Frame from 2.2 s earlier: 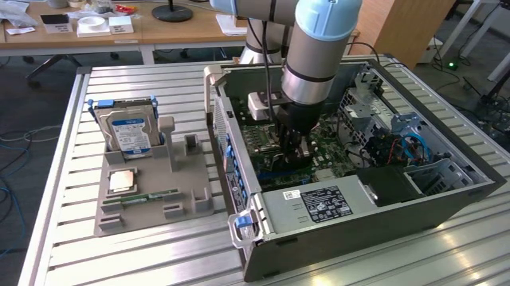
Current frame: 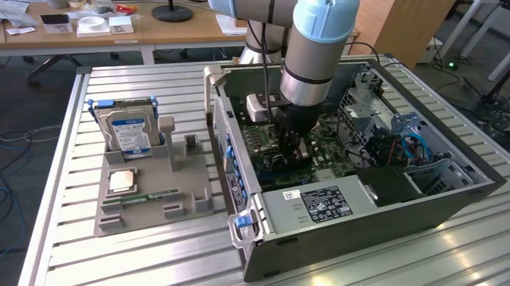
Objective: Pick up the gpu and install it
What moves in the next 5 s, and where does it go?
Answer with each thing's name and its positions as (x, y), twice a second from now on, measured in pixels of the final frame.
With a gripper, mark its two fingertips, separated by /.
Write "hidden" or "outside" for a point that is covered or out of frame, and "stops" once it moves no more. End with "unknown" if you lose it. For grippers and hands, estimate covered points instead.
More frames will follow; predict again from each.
gripper: (281, 161)/(283, 167) (281, 161)/(283, 167) (280, 161)/(283, 167) (280, 161)/(283, 167) (280, 161)/(283, 167) (280, 161)/(282, 167) (278, 157)/(284, 171) (277, 153)/(286, 173) (278, 153)/(286, 173) (278, 150)/(287, 170) (279, 146)/(288, 166)

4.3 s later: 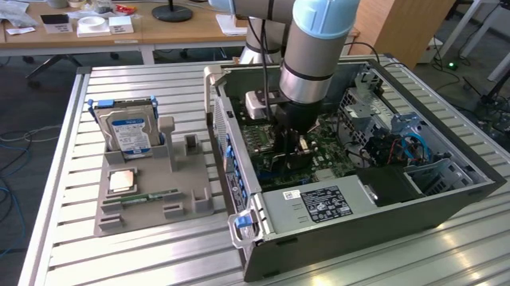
gripper: (278, 152)/(286, 171) (279, 148)/(287, 168) (280, 143)/(289, 163) (282, 137)/(291, 157) (283, 131)/(293, 151) (285, 125)/(295, 145) (286, 120)/(296, 140) (287, 116)/(298, 136) stops

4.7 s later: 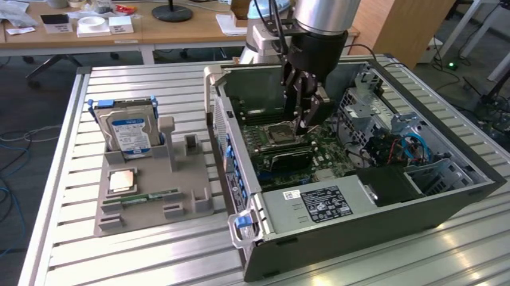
gripper: (288, 113)/(298, 133) (288, 113)/(298, 133) (288, 113)/(298, 133) (288, 113)/(298, 133) (289, 118)/(296, 131) (291, 122)/(294, 127) (292, 124)/(293, 125) stops

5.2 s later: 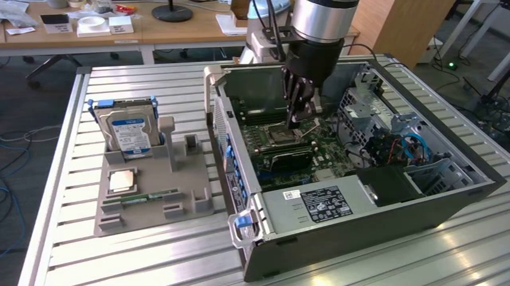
gripper: (291, 128)/(291, 128) (291, 128)/(291, 128) (291, 129)/(291, 129) (290, 132)/(290, 133) (290, 133)/(290, 134) (289, 136)/(289, 137) (288, 139)/(288, 139) (287, 139)/(288, 139) (286, 139)/(286, 139) (285, 142)/(285, 142) (284, 143)/(285, 144)

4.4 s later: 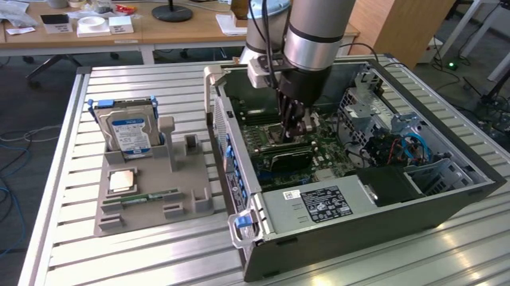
gripper: (285, 141)/(285, 141) (284, 143)/(285, 144) (284, 145)/(284, 145) (284, 146)/(284, 146) (285, 147)/(285, 147) (285, 148)/(285, 149) (284, 149)/(284, 149) stops

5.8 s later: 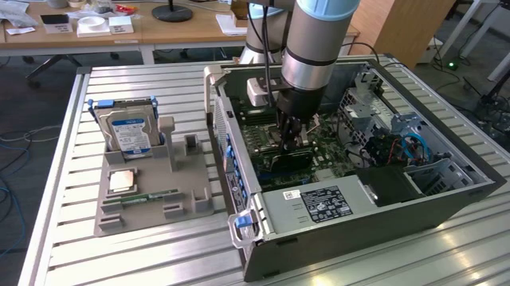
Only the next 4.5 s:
gripper: (283, 153)/(283, 153) (283, 153)/(283, 153) (282, 153)/(282, 154) (282, 154)/(282, 154) (282, 154)/(282, 154) (282, 154)/(282, 154) (282, 154)/(282, 154) (283, 151)/(283, 152) (284, 147)/(284, 148) (286, 141)/(286, 142)

